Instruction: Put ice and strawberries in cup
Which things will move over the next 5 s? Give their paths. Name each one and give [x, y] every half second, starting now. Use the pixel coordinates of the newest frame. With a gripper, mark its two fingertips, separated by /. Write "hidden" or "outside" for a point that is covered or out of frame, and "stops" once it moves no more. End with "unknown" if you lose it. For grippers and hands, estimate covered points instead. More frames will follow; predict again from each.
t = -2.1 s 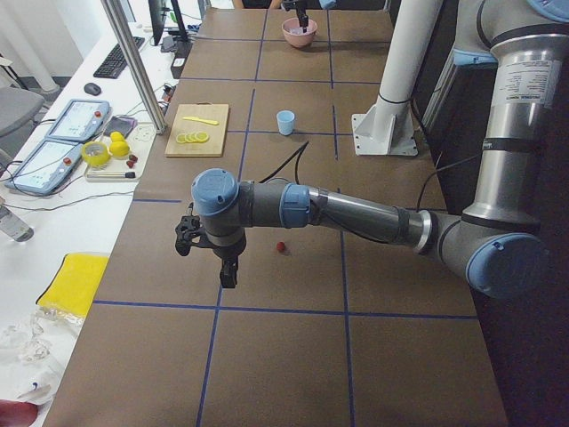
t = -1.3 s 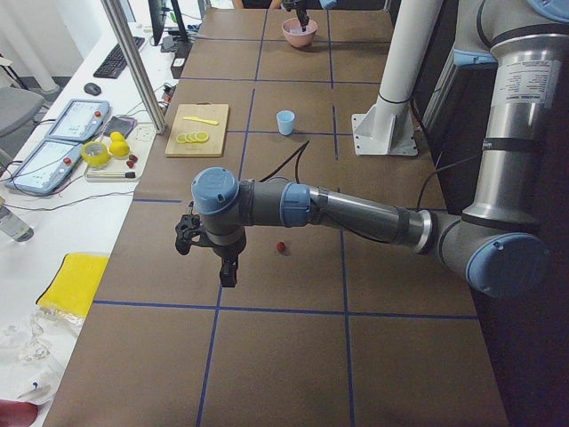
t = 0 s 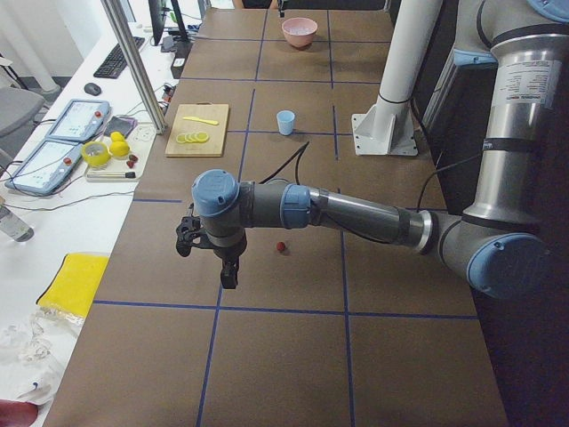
left gripper: [229, 288]/[230, 285] [229, 290]/[230, 286] [229, 290]/[230, 286] [229, 290]/[230, 286] [229, 291]/[231, 287] [229, 291]/[231, 287] [229, 292]/[231, 287] [232, 289]/[234, 284] [243, 278]/[245, 274] [254, 267]/[255, 263] [264, 257]/[265, 254]
right gripper: [282, 17]/[282, 16] [273, 45]/[273, 43] [273, 73]/[273, 71] [278, 100]/[278, 98] [281, 108]/[281, 106] [284, 113]/[284, 111] [285, 117]/[285, 115] [283, 111]/[283, 108] [276, 85]/[276, 83] [268, 59]/[268, 57] [262, 38]/[262, 37]

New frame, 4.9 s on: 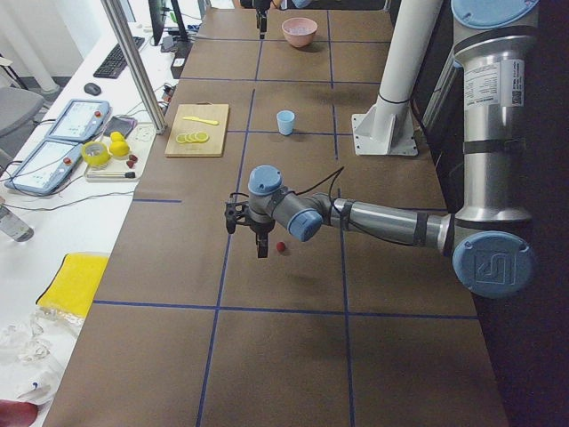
left gripper: [262, 258]/[263, 254] [270, 255]/[271, 251] [278, 252]/[279, 248] [280, 258]/[281, 254] [280, 259]/[281, 255] [280, 257]/[281, 254] [284, 250]/[285, 247] [287, 243]/[288, 240] [291, 236]/[292, 233] [286, 191]/[287, 189] [282, 149]/[283, 147]
right gripper: [262, 39]/[262, 37] [262, 36]/[262, 34] [261, 32]/[262, 30] [261, 32]/[262, 30] [261, 32]/[262, 30] [261, 32]/[262, 30] [262, 32]/[262, 30] [262, 32]/[262, 30] [262, 32]/[262, 30] [263, 26]/[263, 25] [263, 21]/[264, 20]

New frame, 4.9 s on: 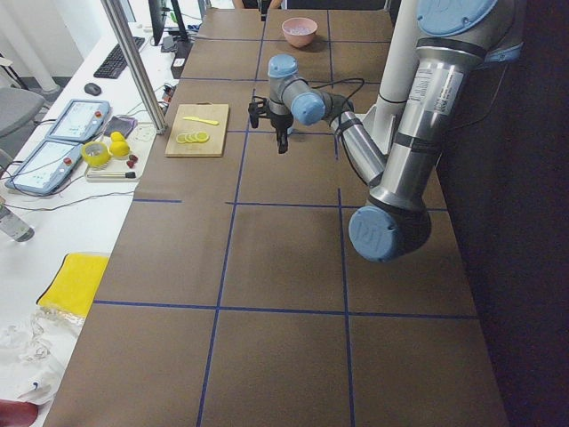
left gripper: [282, 153]/[283, 150] [282, 135]/[283, 133] [283, 117]/[283, 115] [284, 114]/[284, 112] [286, 115]/[286, 114] [286, 117]/[286, 114] [280, 120]/[281, 117] [272, 123]/[272, 120] [258, 135]/[259, 132] [240, 159]/[241, 155] [217, 187]/[218, 182]

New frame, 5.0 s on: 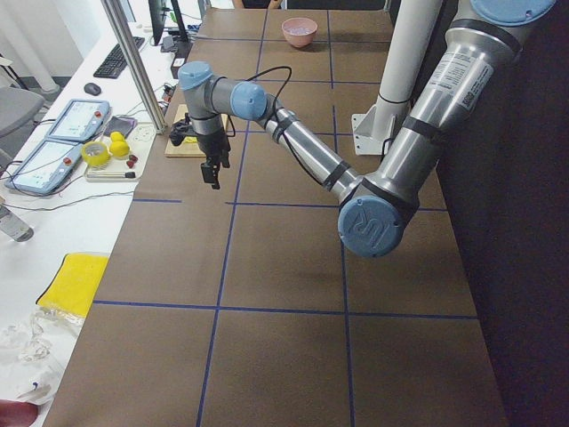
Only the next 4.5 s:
left gripper: [215, 189]/[216, 184] [210, 250]/[214, 246] [206, 310]/[213, 305] [210, 317]/[215, 312] [215, 325]/[218, 320] [218, 328]/[220, 323] [219, 328]/[221, 323] [220, 327]/[222, 322] [220, 325]/[222, 319] [220, 323]/[222, 318]

